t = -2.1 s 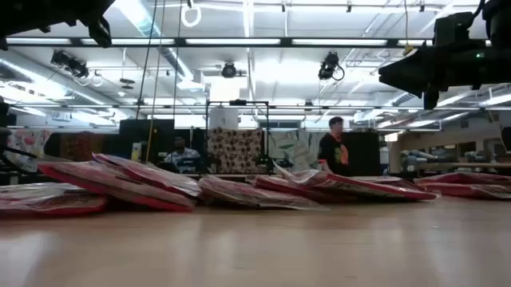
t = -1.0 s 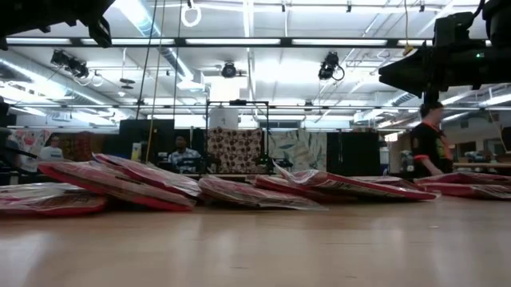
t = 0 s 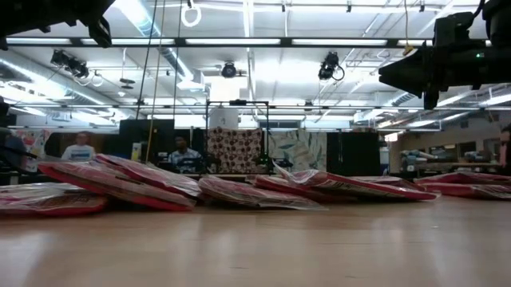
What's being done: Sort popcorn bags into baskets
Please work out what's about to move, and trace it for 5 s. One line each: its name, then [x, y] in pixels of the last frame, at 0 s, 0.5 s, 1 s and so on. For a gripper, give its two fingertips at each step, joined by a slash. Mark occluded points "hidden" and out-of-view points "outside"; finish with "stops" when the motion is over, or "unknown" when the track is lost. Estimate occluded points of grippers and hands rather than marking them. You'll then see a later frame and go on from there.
robot's right gripper: [377, 72]/[378, 79] [377, 72]/[378, 79] [377, 75]/[378, 77] [380, 52]/[379, 62] [350, 50]/[350, 58] [330, 85]/[332, 90] [346, 126]/[347, 128] [344, 143]/[340, 144] [350, 162]/[336, 156] [353, 181]/[336, 164] [353, 197]/[341, 180]

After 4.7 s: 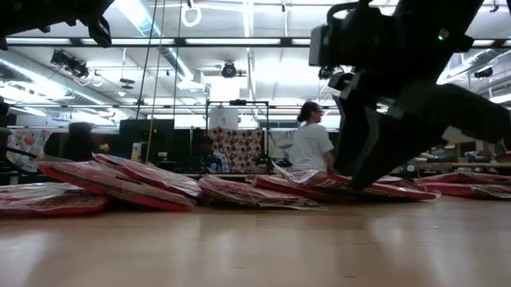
red popcorn bag: [359, 185] [362, 188] [378, 155] [397, 100] hidden hidden hidden hidden hidden hidden hidden
robot's right gripper: [354, 187]/[337, 167] [353, 194]/[345, 184] [359, 166]/[358, 165] [377, 50]/[376, 50] outside outside outside outside outside outside outside

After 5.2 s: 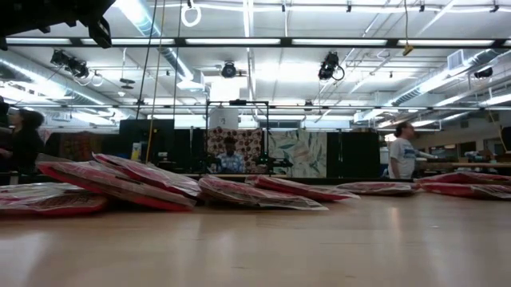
red popcorn bag: [302, 189] [302, 189] [302, 189] [302, 189] [302, 189] [304, 189] [317, 189] [332, 180] [327, 156] [323, 117] [343, 78]
red popcorn bag: [257, 195] [257, 195] [257, 195] [257, 195] [257, 195] [257, 195] [258, 194] [263, 192] [268, 195] stops
robot's right gripper: outside [342, 25]/[361, 37] [286, 92]/[299, 98] [289, 112]/[299, 111] [236, 150]/[254, 149] [242, 177]/[263, 168] [259, 187]/[275, 178] [276, 191]/[277, 191] [273, 143]/[274, 143] [273, 89]/[273, 89] [279, 46]/[279, 46]

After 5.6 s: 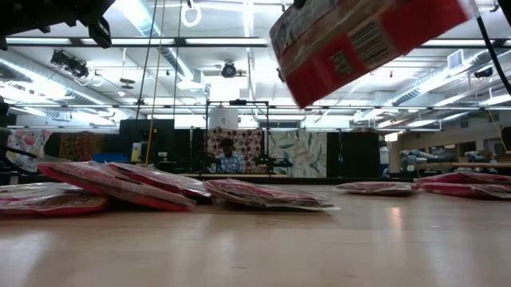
robot's right gripper: [302, 7]/[303, 8] outside outside outside outside [343, 47]/[350, 52] [248, 54]/[255, 61] [230, 94]/[233, 95] [324, 113]/[328, 111] [389, 164]/[400, 150] [426, 183]/[420, 164]

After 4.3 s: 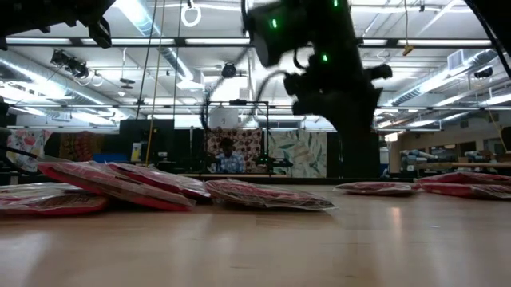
red popcorn bag: [377, 188] [377, 188] [376, 188] [376, 188] [378, 172] [375, 140] [392, 94] hidden hidden hidden hidden
robot's right gripper: [355, 148]/[367, 138] [422, 171]/[423, 153] [402, 189]/[396, 170] [364, 194]/[362, 190] [363, 156]/[363, 155] [341, 95]/[341, 95] [354, 33]/[354, 33] outside outside outside outside

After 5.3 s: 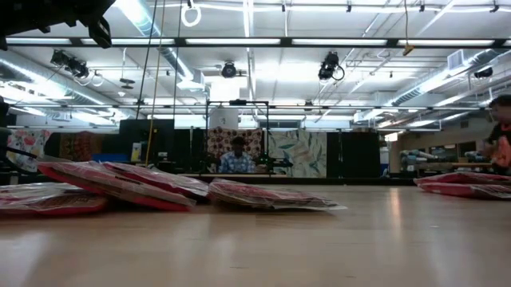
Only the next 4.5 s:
red popcorn bag: [466, 179] [466, 179] [466, 179] [466, 179] [466, 179] [466, 179] [466, 179] [466, 179] [436, 181] [362, 188]
robot's right gripper: outside outside outside [264, 46]/[276, 59] [269, 102]/[281, 109] [338, 126]/[347, 124] [392, 145]/[398, 140] [451, 160]/[456, 153] [436, 181]/[442, 175] [341, 165]/[350, 164]

